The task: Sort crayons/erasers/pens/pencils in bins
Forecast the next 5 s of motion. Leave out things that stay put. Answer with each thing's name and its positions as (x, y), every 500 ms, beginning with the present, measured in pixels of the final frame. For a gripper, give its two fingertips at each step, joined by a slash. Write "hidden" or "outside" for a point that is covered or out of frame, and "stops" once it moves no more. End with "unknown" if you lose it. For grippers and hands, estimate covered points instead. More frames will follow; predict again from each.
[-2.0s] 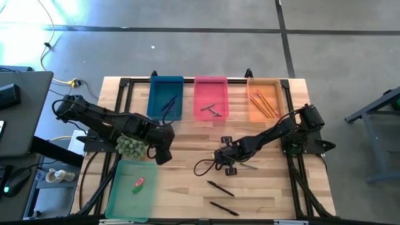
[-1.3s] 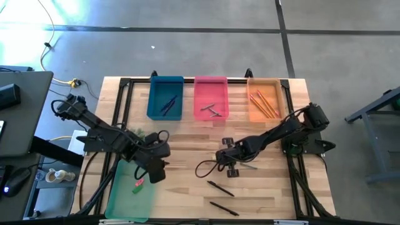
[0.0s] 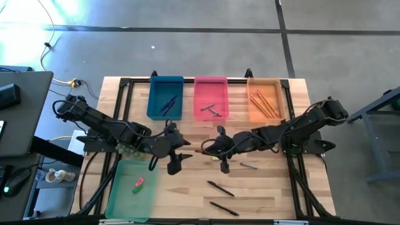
red eraser: (200, 151) (198, 148) (197, 147) (191, 150) (179, 160) hidden hidden hidden hidden hidden hidden
robot's left gripper: (191, 145)/(192, 156) (199, 143)/(200, 153) (200, 147)/(201, 149) (199, 149)/(199, 150) (181, 160)/(181, 161) (149, 175)/(149, 176) (134, 179)/(134, 179) (132, 179)/(133, 180) (132, 177)/(134, 184) (129, 180)/(130, 191) (139, 182)/(139, 192)
robot's right gripper: (203, 153)/(203, 153) (201, 150)/(201, 150) (201, 149)/(201, 149) (202, 149)/(202, 147) (214, 158)/(214, 151) (229, 162)/(230, 156) (240, 165)/(240, 159) (245, 168)/(245, 162) (246, 167)/(247, 161) (246, 167)/(247, 161) (222, 167)/(223, 161)

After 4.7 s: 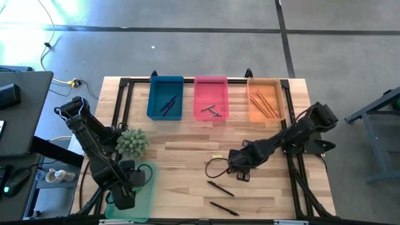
robot's left gripper: (135, 183)/(134, 194) (139, 181)/(139, 191) (135, 184)/(134, 192) (136, 184)/(135, 191) (137, 184)/(136, 191) (140, 181)/(139, 188) (143, 174)/(143, 180) (149, 165)/(149, 171) (156, 154)/(156, 160) (162, 138)/(164, 143) (173, 128)/(175, 134)
robot's right gripper: (240, 166)/(242, 160) (208, 165)/(209, 158) (230, 164)/(232, 157) (246, 169)/(247, 163) (250, 168)/(251, 163) (251, 164)/(251, 163) (248, 164)/(248, 164) (233, 163)/(233, 163) (215, 139)/(215, 139) (212, 110)/(212, 110) (215, 104)/(215, 104)

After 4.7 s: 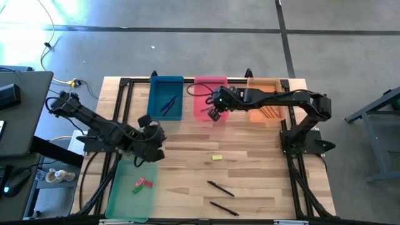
robot's left gripper: (164, 133)/(166, 138) (179, 127)/(180, 133) (184, 125)/(185, 130) (183, 125)/(185, 133) (172, 126)/(174, 134) stops
robot's right gripper: (214, 105)/(214, 104) (216, 106)/(216, 106) (214, 111)/(215, 110) (209, 113)/(212, 109) (213, 131)/(215, 127) (218, 158)/(221, 154) (221, 180)/(223, 175) (226, 192)/(228, 187) (226, 195)/(228, 190) (228, 191)/(230, 187) (232, 184)/(233, 182)

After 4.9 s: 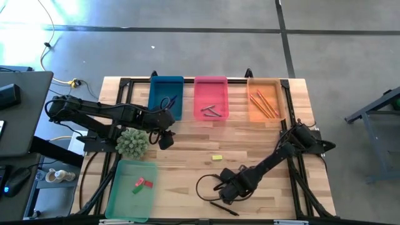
black pen: (224, 183) (221, 181) (217, 180) (214, 178) (204, 171) (199, 165) (195, 162) (194, 159) (192, 155) (188, 137) (186, 117)
robot's left gripper: (172, 126)/(175, 134) (168, 130)/(170, 138) (171, 142)/(171, 151) (171, 153)/(170, 163) (179, 160)/(177, 171) (188, 162)/(185, 172) (193, 155)/(190, 167) (193, 156)/(192, 161) (194, 153)/(194, 155) (193, 135)/(193, 136) (183, 108)/(184, 109)
robot's right gripper: (232, 185)/(234, 183) (232, 181)/(232, 181) (228, 182)/(228, 182) (220, 182)/(220, 182) (211, 176)/(211, 176) (204, 167)/(204, 167) (198, 163)/(198, 163) (196, 158)/(196, 158) (194, 155)/(195, 154) (196, 145)/(200, 139) (206, 131)/(209, 124)

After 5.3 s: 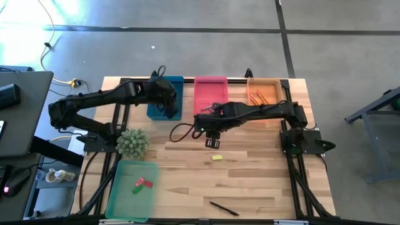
robot's left gripper: (176, 100)/(176, 100) (172, 100)/(173, 101) (171, 100)/(174, 103) (168, 102)/(172, 107) (166, 108)/(168, 113) (164, 120)/(166, 126) (161, 137)/(161, 144) (158, 146)/(157, 153) (165, 156)/(167, 160) (180, 155)/(183, 158) (189, 156)/(191, 158)
robot's right gripper: (210, 131)/(211, 124) (210, 142)/(210, 135) (213, 155)/(213, 149) (212, 159)/(212, 153) (219, 160)/(219, 154) (218, 161)/(218, 157) (218, 162)/(218, 160) (214, 166)/(214, 164) (203, 168)/(203, 166) (197, 160)/(197, 158) (197, 158)/(197, 156)

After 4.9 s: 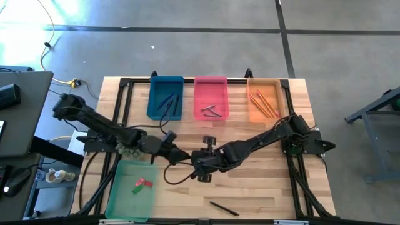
yellow eraser: hidden hidden hidden hidden (165, 176) hidden hidden hidden hidden hidden (138, 183)
robot's left gripper: (189, 155)/(191, 158) (191, 155)/(192, 157) (191, 156)/(191, 156) (185, 164)/(185, 164) (164, 176)/(164, 176) (140, 180)/(140, 181) (137, 181)/(138, 182) (134, 180)/(137, 186) (130, 180)/(133, 186) (128, 180)/(132, 188) (129, 181)/(132, 189)
robot's right gripper: (197, 158)/(197, 156) (195, 157)/(196, 154) (195, 157)/(195, 155) (198, 176)/(200, 169) (206, 187)/(208, 181) (216, 198)/(218, 192) (228, 214)/(229, 208) (233, 218)/(233, 212) (232, 214)/(234, 208) (232, 209)/(232, 208) (231, 208)/(231, 207)

